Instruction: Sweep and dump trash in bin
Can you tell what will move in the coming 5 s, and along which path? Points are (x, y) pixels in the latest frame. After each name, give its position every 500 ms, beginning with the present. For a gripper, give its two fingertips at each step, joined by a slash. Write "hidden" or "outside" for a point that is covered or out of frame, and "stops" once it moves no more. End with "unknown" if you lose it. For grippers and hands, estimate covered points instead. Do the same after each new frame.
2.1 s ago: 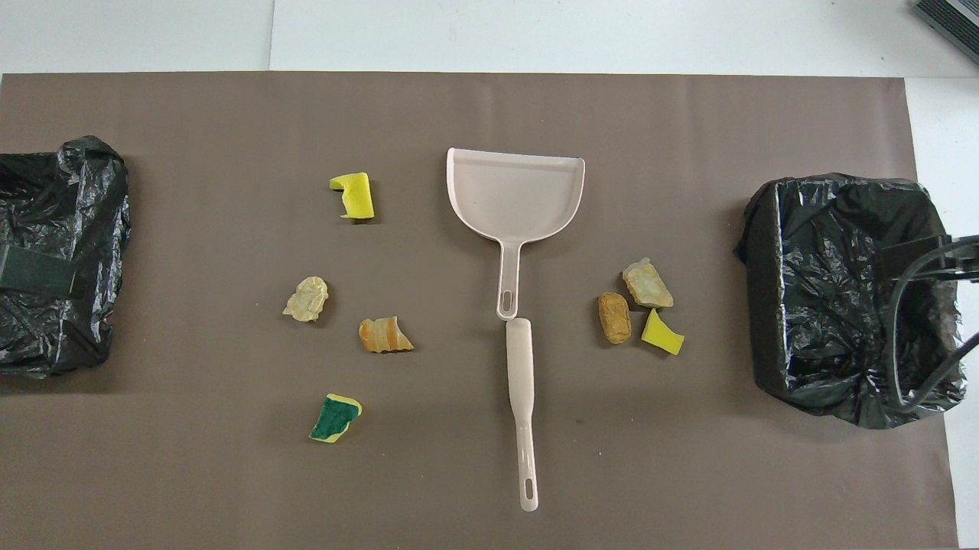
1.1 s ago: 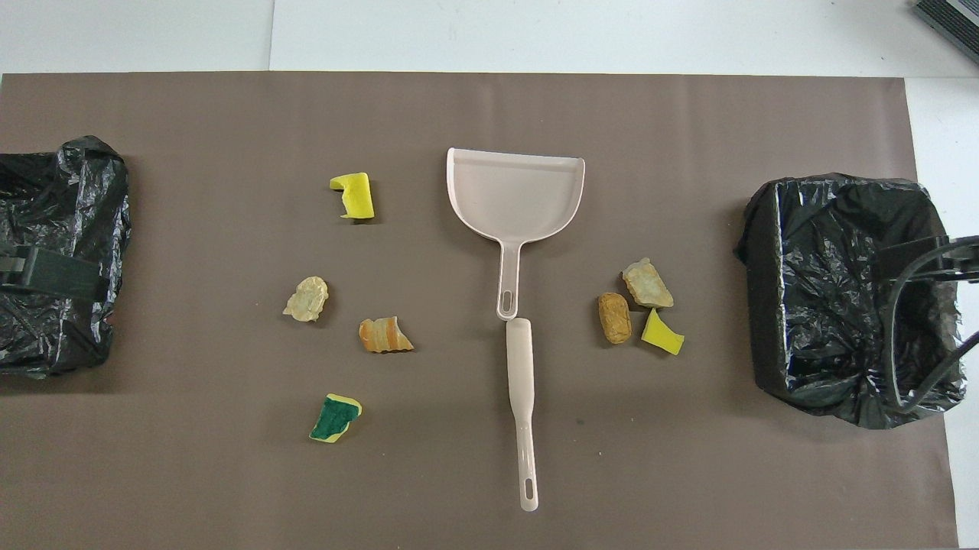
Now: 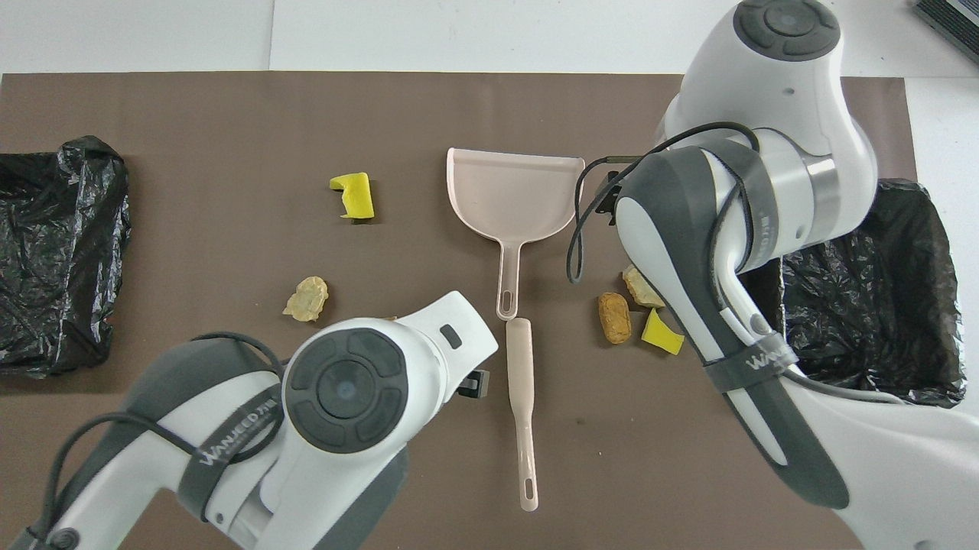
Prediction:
beige dustpan: (514, 211) (514, 211) (514, 211) (514, 211) (514, 211) (514, 211) (510, 209) (498, 204) (500, 283) (516, 317) (522, 335)
beige hand brush: (522, 412) (522, 412) (522, 412) (517, 416) (470, 438) (367, 481) (338, 506) (339, 508) (347, 434) (333, 399) (303, 397)
green and yellow sponge piece: hidden hidden (335, 417) (335, 417) (335, 417) (335, 417) (335, 417) (335, 417) hidden hidden (350, 359)
robot's left gripper: (466, 378)/(397, 368) (542, 423)/(481, 413) (554, 452)/(497, 440) (534, 445)/(511, 440) (475, 477)/(459, 474) (366, 531)/(346, 531) outside (378, 526)/(364, 539) (378, 443)/(365, 456) (369, 409)/(354, 420) (332, 430)/(314, 438)
robot's right gripper: (672, 222)/(606, 219) (614, 239)/(552, 232) (597, 242)/(536, 232) (554, 271)/(495, 265) (540, 282)/(484, 277) (522, 289)/(492, 286) (517, 287)/(499, 286) (558, 277)/(540, 284) (591, 324)/(582, 341) (609, 338)/(604, 357) (618, 350)/(615, 369)

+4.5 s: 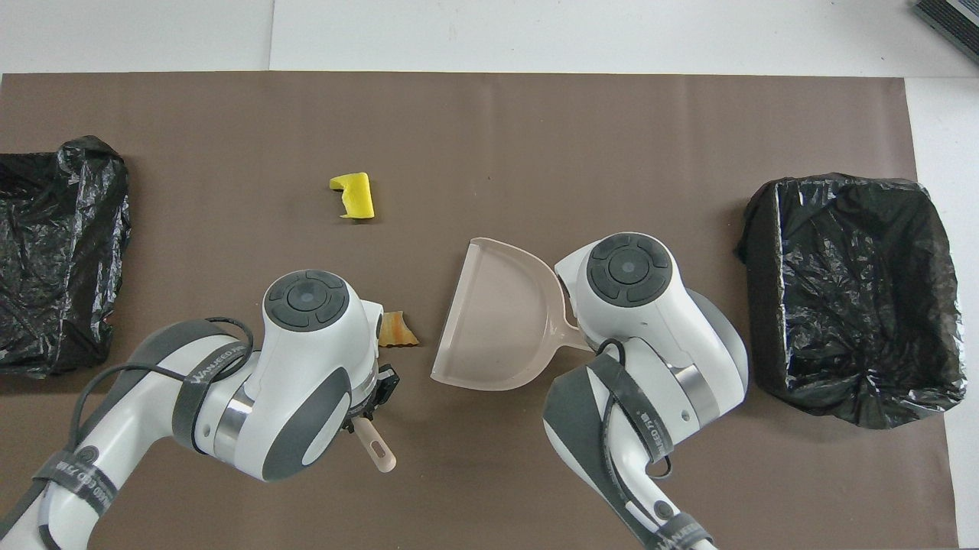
beige dustpan: (517, 319) (522, 337) (508, 348) stops
beige hand brush: (332, 397) (301, 397) (275, 356) (315, 358) (425, 390) (446, 388) (418, 338) (384, 295) (350, 256) (309, 208) (333, 228)
yellow L-shaped sponge piece: (355, 196) (355, 196) (355, 196) (355, 196) (355, 196) (355, 196) (355, 196) (355, 196) (355, 196) (355, 196) (390, 219)
pale pastry piece: hidden (308, 299) (308, 299) (338, 300) (453, 322) (483, 325) stops
orange striped croissant piece: (390, 330) (390, 330) (390, 330) (396, 334) (477, 379) (493, 379) stops
green and yellow sponge piece: hidden (350, 359) (350, 359) (350, 359) hidden hidden (453, 381) (447, 376) stops
robot's left gripper: (366, 412)/(351, 422) (325, 427)/(307, 434) (277, 381)/(258, 384) (318, 383)/(300, 384) (430, 416)/(413, 415) (452, 403)/(435, 402) (425, 366)/(408, 365) (337, 287)/(320, 283) (264, 221)/(250, 214) (281, 217)/(268, 209) (325, 272)/(314, 262)
robot's right gripper: (611, 338)/(606, 357) (617, 351)/(614, 371) (598, 373)/(593, 391) stops

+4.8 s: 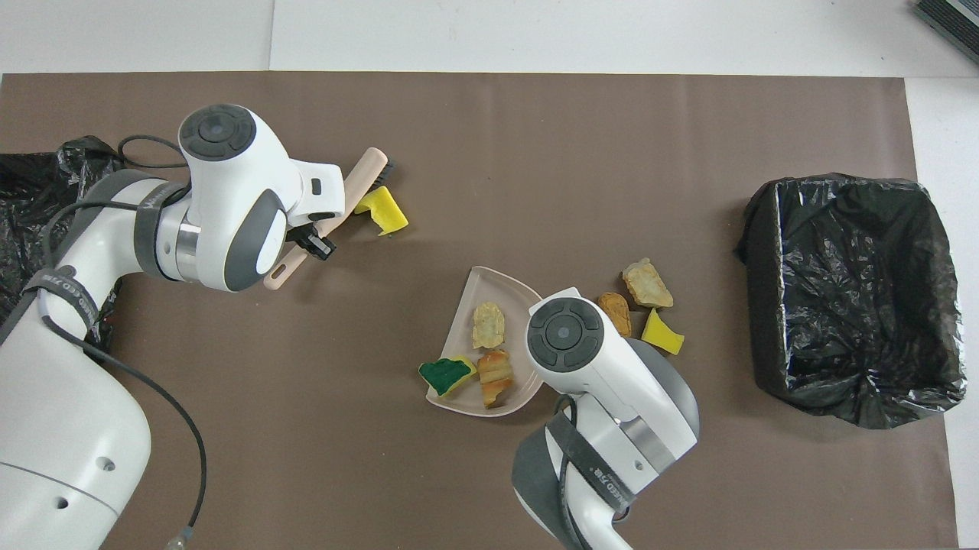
beige dustpan: (505, 348) (505, 348) (505, 347) (505, 347) (505, 347) (537, 319) (671, 280) (779, 268) (869, 277) (939, 279) (965, 283)
beige hand brush: (327, 217) (344, 254) (423, 339) (428, 356) (406, 348) (370, 408) (429, 466) (462, 494) stops
yellow L-shaped sponge piece: (382, 211) (408, 236) (494, 293) (506, 297) (505, 296) (536, 266) (660, 221) (759, 208) (845, 216) (909, 223) (930, 234)
pale pastry piece: (488, 324) (488, 324) (496, 330) (496, 330) (494, 329) (522, 299) (650, 260) (752, 249) (841, 258) (908, 264) (932, 272)
orange striped croissant piece: (494, 377) (494, 377) (494, 377) (494, 377) (494, 377) (521, 349) (652, 317) (756, 311) (848, 320) (929, 319) (958, 322)
green and yellow sponge piece: (447, 374) (447, 374) (453, 376) (453, 374) (449, 373) (472, 345) (602, 316) (707, 311) (802, 324) (888, 331) (906, 336)
robot's left gripper: (312, 246)/(301, 237) (359, 339)/(347, 329) (427, 389)/(414, 380) (409, 376)/(393, 371) (393, 410)/(375, 409) (380, 452)/(362, 454) (452, 519)/(435, 521) (474, 542)/(457, 543) (474, 540)/(457, 541) (474, 539)/(454, 539) (491, 501)/(439, 502)
robot's right gripper: (600, 373)/(594, 391) (600, 373)/(594, 391) (600, 373)/(594, 391) (600, 373)/(594, 391) (605, 366)/(598, 384) (649, 341)/(642, 361) (778, 295)/(773, 316) (938, 297)/(937, 319) outside outside outside

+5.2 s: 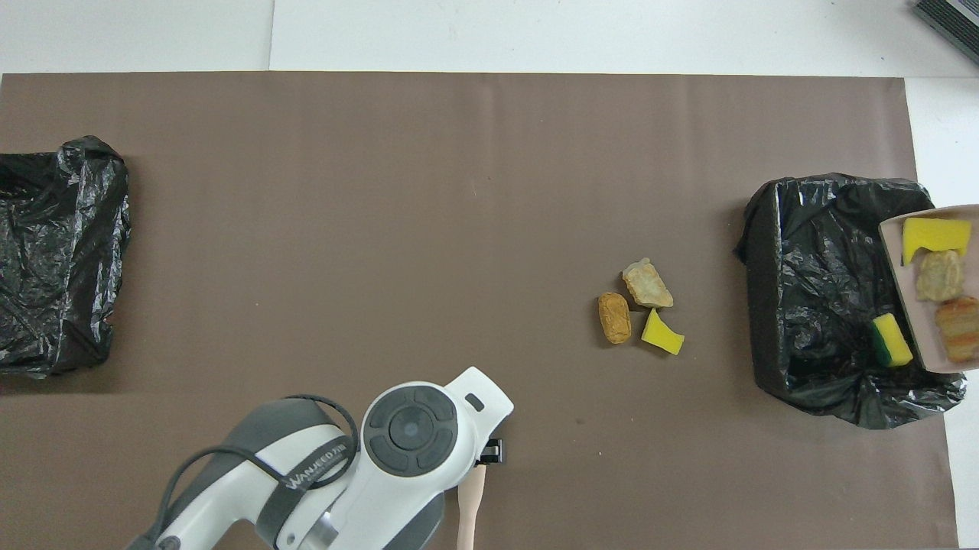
beige dustpan: (970, 287) (967, 283) (967, 284) (969, 274) (939, 234) (803, 190) (634, 198) (539, 213) (476, 235) (463, 235) (460, 232)
yellow L-shaped sponge piece: (936, 238) (929, 233) (851, 257) (819, 257) (821, 258) (821, 258) hidden (821, 258) stops
pale pastry piece: (939, 277) (932, 271) (858, 289) (819, 295) (818, 295) (818, 295) hidden (818, 295) stops
orange striped croissant piece: (959, 328) (951, 326) (913, 333) (897, 331) stops
green and yellow sponge piece: (890, 339) (866, 318) (866, 319) (866, 312) (866, 312) (866, 312) hidden (866, 312) stops
robot's left gripper: (482, 457)/(418, 458) (358, 343)/(285, 339) (148, 298)/(58, 290) (87, 314)/outside (89, 319)/outside (82, 317)/outside (76, 313)/outside (49, 310)/outside (60, 310)/outside (66, 309)/outside (72, 284)/outside
robot's right gripper: outside outside outside outside outside (885, 280)/(861, 293) (650, 301)/(626, 301) (520, 307)/(500, 302) (458, 325)/(439, 323) (461, 316)/(435, 313) (488, 340)/(425, 335)

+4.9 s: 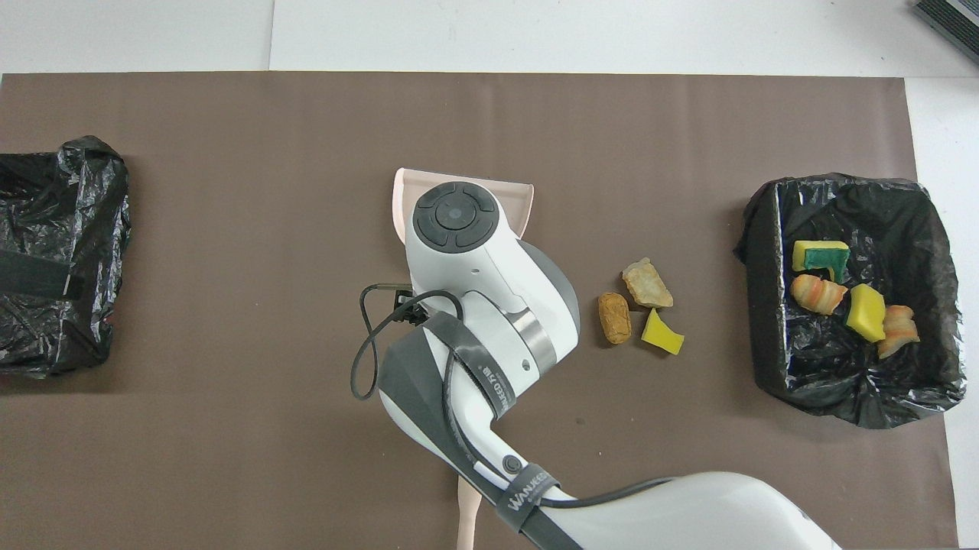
beige dustpan: (460, 232) (460, 232) (460, 232) (460, 232) (460, 232) (459, 230) (449, 222) (438, 223) (441, 263) (453, 297) (453, 315)
beige hand brush: (471, 492) hidden (471, 492) (471, 492) (471, 492) (472, 494) (511, 487) (585, 447) (683, 333) (689, 309) (637, 344)
brown oval nugget: (613, 318) (613, 318) (613, 318) (613, 318) (613, 318) (613, 318) (613, 318) (613, 318) (613, 318) (606, 320) (575, 331)
beige bread chunk: (647, 283) (647, 283) (647, 283) (647, 283) (647, 283) (647, 283) (647, 283) (647, 283) (647, 283) (638, 287) (599, 307)
small yellow sponge wedge: (661, 333) (661, 333) (661, 333) (661, 333) (661, 333) (661, 333) (661, 333) (661, 333) (661, 333) (654, 338) (623, 362)
robot's left gripper: (72, 286)/outside (100, 257)/(2, 246) (314, 258)/(242, 241) (433, 278)/(373, 262) (465, 285)/(410, 272) (459, 284)/(421, 276) (441, 274)/(424, 268) (392, 274)/(378, 260) (395, 307)/(385, 290) (400, 334)/(392, 317) (400, 356)/(391, 338)
robot's right gripper: (485, 330)/(424, 326) (506, 449)/(438, 445) (509, 531)/(447, 521) outside/(438, 546) outside outside outside (629, 487)/(610, 488) (717, 360)/(700, 366) (714, 359)/(698, 364) (637, 398)/(621, 400)

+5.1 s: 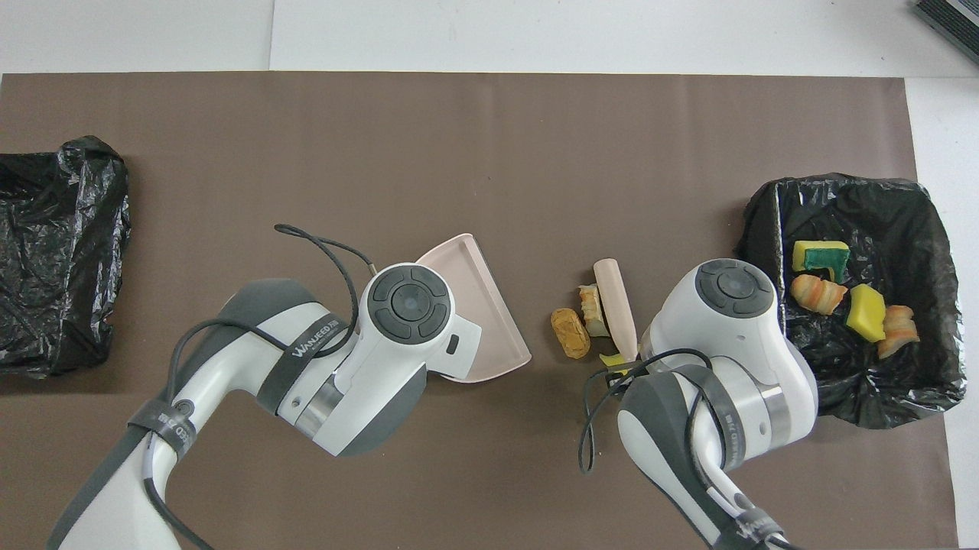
beige dustpan: (453, 318) (452, 327) (450, 343) (453, 346) (452, 350) (448, 352) (442, 351) (424, 338) (249, 294) (71, 281) (5, 270)
beige hand brush: (629, 350) (588, 355) (554, 358) (638, 376) (619, 393) (561, 395) (509, 396) (525, 398) (523, 436) (518, 460) (523, 460)
brown oval nugget: (571, 333) (537, 352) (487, 387) (486, 393) (483, 397) (463, 394) (437, 387) (413, 378) (238, 339) hidden hidden
beige bread chunk: (593, 310) (553, 316) (497, 327) (510, 330) (508, 335) (485, 333) (457, 329) (443, 320) (278, 278) (87, 260) (2, 244)
small yellow sponge wedge: (618, 365) (613, 367) hidden (593, 371) (580, 371) (528, 375) (469, 378) (453, 368) (295, 336) (98, 323) (6, 312)
robot's left gripper: (400, 361)/(393, 343) (394, 378)/(387, 359) (394, 374)/(388, 354) (391, 373)/(387, 354) (388, 376)/(384, 357) (386, 378)/(382, 359) (372, 363)/(370, 343) (304, 325)/(302, 305) (82, 309)/(82, 285) outside outside
robot's right gripper: (619, 403)/(603, 405) (533, 419)/(518, 419) (628, 405)/(610, 406) (671, 443)/(653, 444) (588, 446)/(573, 447) (517, 455)/(501, 456) (537, 452)/(521, 455) (555, 461)/(538, 461) (522, 514)/(504, 513) (534, 528)/(516, 528) (525, 515)/(508, 515)

